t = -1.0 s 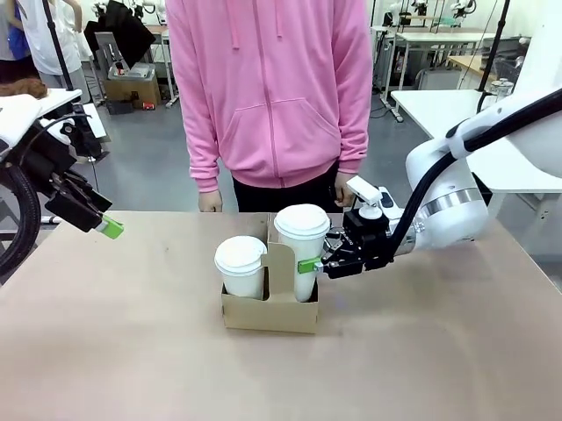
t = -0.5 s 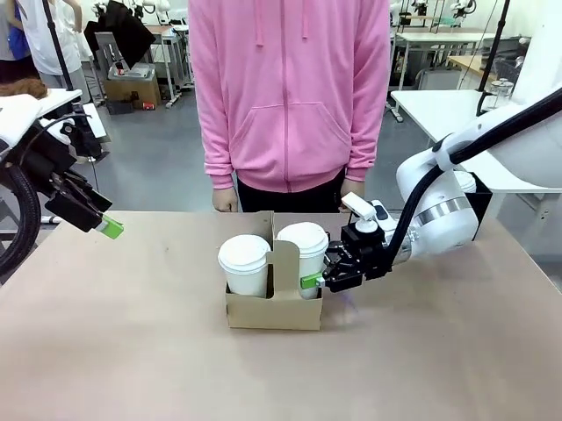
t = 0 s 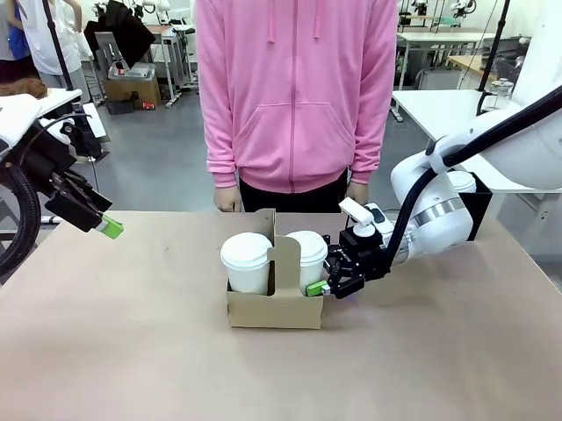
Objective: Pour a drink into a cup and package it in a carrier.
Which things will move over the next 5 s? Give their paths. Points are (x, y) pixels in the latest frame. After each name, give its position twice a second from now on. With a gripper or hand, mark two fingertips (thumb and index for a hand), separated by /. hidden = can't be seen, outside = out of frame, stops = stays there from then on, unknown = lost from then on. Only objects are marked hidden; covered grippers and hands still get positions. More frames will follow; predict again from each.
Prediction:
white lidded paper cup: (303, 271) (302, 272) (302, 272) (302, 272) (302, 272) (302, 272) (302, 272) (302, 272) (303, 261) (310, 207) (344, 149)
white lidded paper cup: (249, 274) (248, 275) (248, 275) (248, 275) (248, 275) (248, 275) (248, 275) (248, 275) (252, 266) (273, 219) (332, 158)
brown cardboard cup carrier: (275, 282) (274, 284) (274, 284) (274, 284) (274, 284) (274, 284) (274, 284) (274, 284) (277, 275) (291, 229) (337, 168)
hand on the left: (239, 211)/(232, 216) (242, 211)/(236, 215) (243, 211)/(237, 215) (244, 211)/(238, 215) (246, 210)/(240, 215) (249, 210)/(241, 214) (264, 204)/(255, 209) (274, 197)/(261, 211) (283, 227)/(279, 240) (297, 175)/(306, 175) (349, 116)/(359, 117)
hand on the right: (349, 206)/(349, 211) (352, 207)/(354, 212) (352, 208)/(357, 212) (353, 209)/(358, 212) (354, 208)/(356, 211) (355, 206)/(352, 209) (355, 206)/(352, 209) (355, 207)/(351, 210) (353, 198)/(350, 203) (343, 181)/(341, 185) outside
robot's right gripper: (288, 263)/(306, 289) (305, 247)/(323, 274) (363, 214)/(373, 240) (457, 211)/(452, 228) (485, 227)/(475, 241) stops

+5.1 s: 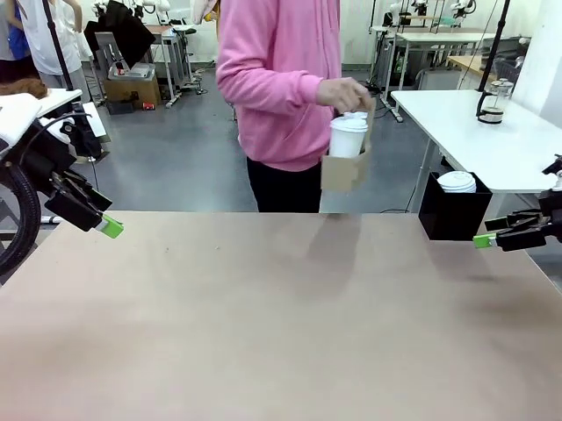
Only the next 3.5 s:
white lidded paper cup: (352, 138) (391, 118) hidden hidden hidden hidden hidden hidden
white lidded paper cup: (346, 146) (403, 124) (441, 113) (465, 110) (490, 107) (500, 106) stops
brown cardboard cup carrier: (348, 155) (397, 131) (434, 119) (464, 115) (494, 111) (506, 110) stops
hand on the left: (361, 104)/(371, 106) (405, 91)/(413, 93) (443, 85)/(451, 86) (478, 83)/(486, 83) (513, 81)/(522, 81) (502, 88)/(508, 89) (404, 132)/(404, 135) (367, 165)/(371, 167)

